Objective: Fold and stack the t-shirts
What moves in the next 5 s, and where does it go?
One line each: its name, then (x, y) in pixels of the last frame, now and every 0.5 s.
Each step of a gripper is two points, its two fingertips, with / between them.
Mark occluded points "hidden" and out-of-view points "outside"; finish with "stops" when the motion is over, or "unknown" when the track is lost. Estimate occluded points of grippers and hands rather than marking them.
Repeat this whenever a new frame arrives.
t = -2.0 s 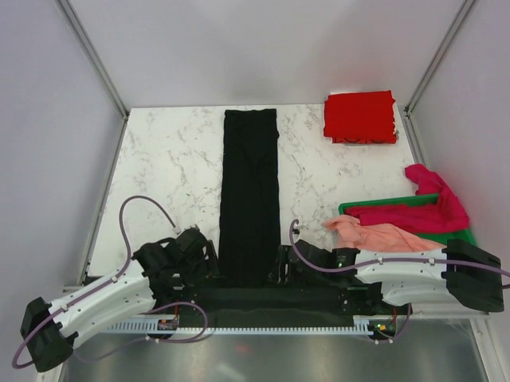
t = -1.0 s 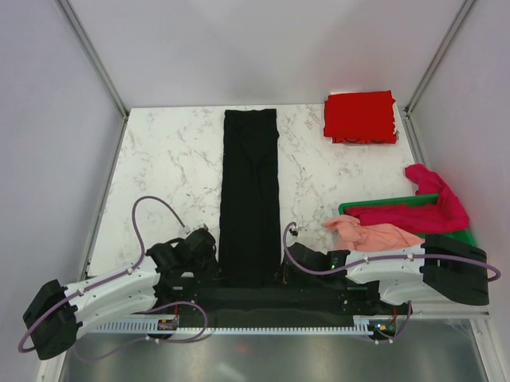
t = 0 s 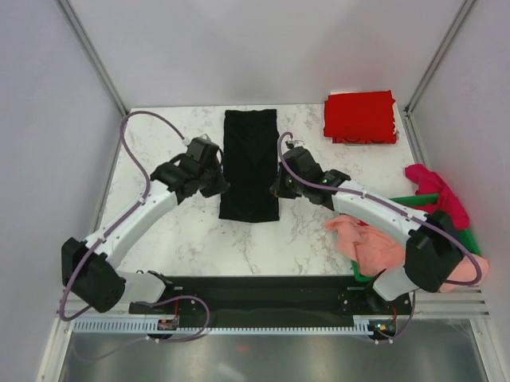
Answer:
black t-shirt: (250, 167) (250, 166) (250, 165) (250, 165) (250, 165) (250, 165) (250, 165) (250, 165) (249, 167) (249, 170) (247, 178)
robot's left gripper: (227, 188)/(227, 188) (230, 175)/(230, 175) (220, 170)/(239, 162) (209, 168)/(232, 158) (188, 200)/(213, 193) (187, 216)/(212, 209) (200, 222)/(221, 213) (212, 223)/(230, 212) (221, 215)/(232, 207) (227, 213)/(227, 213) (219, 215)/(219, 215)
robot's right gripper: (272, 191)/(272, 191) (274, 179)/(274, 179) (268, 163)/(281, 164) (247, 166)/(258, 166) (241, 185)/(250, 185) (253, 129)/(264, 131) (275, 188)/(287, 191) (271, 215)/(280, 218) (272, 212)/(277, 214) (275, 214)/(275, 214) (277, 218)/(277, 218)

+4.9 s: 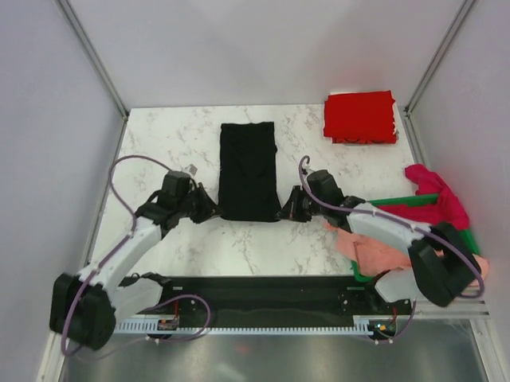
black t-shirt: (248, 173) (243, 192) (245, 193) (245, 190) (244, 186) (245, 185) (244, 185) (240, 189) (237, 191) (238, 189) (239, 187)
robot's left gripper: (222, 212)/(222, 212) (210, 216)/(210, 216) (218, 183)/(218, 183) (216, 166)/(216, 166) (220, 158)/(220, 158) (207, 154)/(226, 143) (230, 183)/(249, 175) (216, 211)/(234, 204) (182, 176)/(208, 172) (163, 202)/(190, 198) (144, 207)/(173, 201)
robot's right gripper: (277, 217)/(277, 217) (273, 225)/(273, 225) (280, 184)/(280, 184) (274, 168)/(274, 168) (271, 156)/(271, 156) (260, 147)/(279, 149) (252, 180)/(266, 184) (245, 211)/(257, 215) (249, 204)/(269, 207) (277, 185)/(295, 193) (261, 181)/(272, 186)

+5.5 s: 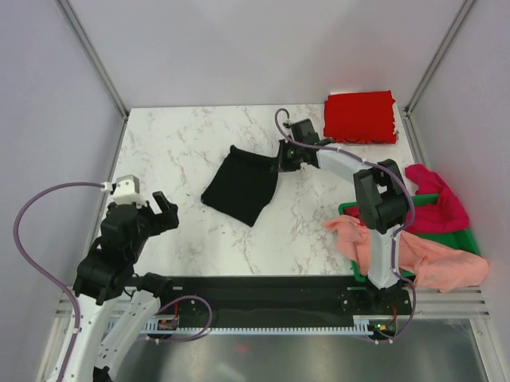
black t-shirt: (241, 185) (289, 161) (336, 139) (355, 120) (367, 112) (372, 110) (373, 111) (373, 111) (372, 111) (370, 112) (368, 112)
robot's right gripper: (274, 170)/(274, 170) (324, 134)/(324, 134) (361, 113)/(361, 113) (375, 91)/(375, 91) (393, 85)/(393, 85) (389, 86)/(389, 86) (395, 94)/(395, 94) (394, 90)/(412, 104) (393, 61)/(412, 76) (339, 99)/(357, 108) (345, 78)/(365, 88)

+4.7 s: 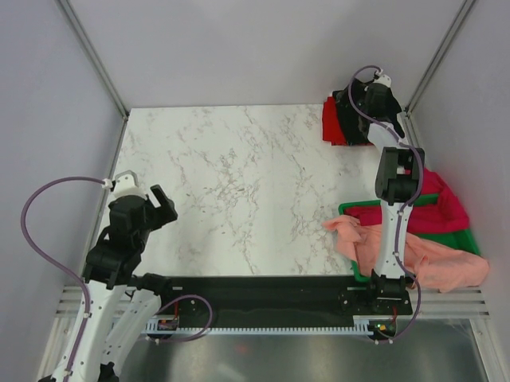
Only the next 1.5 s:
robot's right gripper: (339, 95)/(357, 104) (358, 66)/(379, 78) (316, 196)/(336, 206) (327, 206)/(349, 217)

